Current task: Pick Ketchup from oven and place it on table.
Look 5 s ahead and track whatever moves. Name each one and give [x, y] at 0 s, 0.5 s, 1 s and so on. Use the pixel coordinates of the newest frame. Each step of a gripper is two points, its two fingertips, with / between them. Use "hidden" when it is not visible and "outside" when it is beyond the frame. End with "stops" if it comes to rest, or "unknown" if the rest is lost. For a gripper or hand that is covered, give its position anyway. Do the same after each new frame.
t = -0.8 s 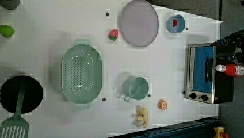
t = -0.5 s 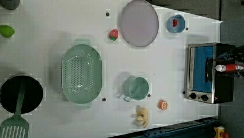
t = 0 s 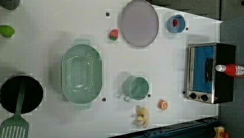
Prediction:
red ketchup bottle: [233, 70] [233, 70] [233, 70] [234, 70] [238, 69] [242, 68] [240, 49] [205, 50] [184, 53] [172, 63] [162, 72]
black robot gripper: outside outside outside outside outside outside [231, 40]/[243, 52] [195, 49]/[210, 61] [175, 53]/[187, 64] [163, 62]/[174, 72] [162, 56]/[171, 68]

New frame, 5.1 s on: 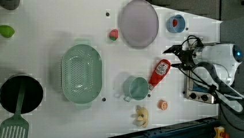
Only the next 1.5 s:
black robot gripper: [163, 53]/[171, 65] [196, 40]/[204, 56] outside outside

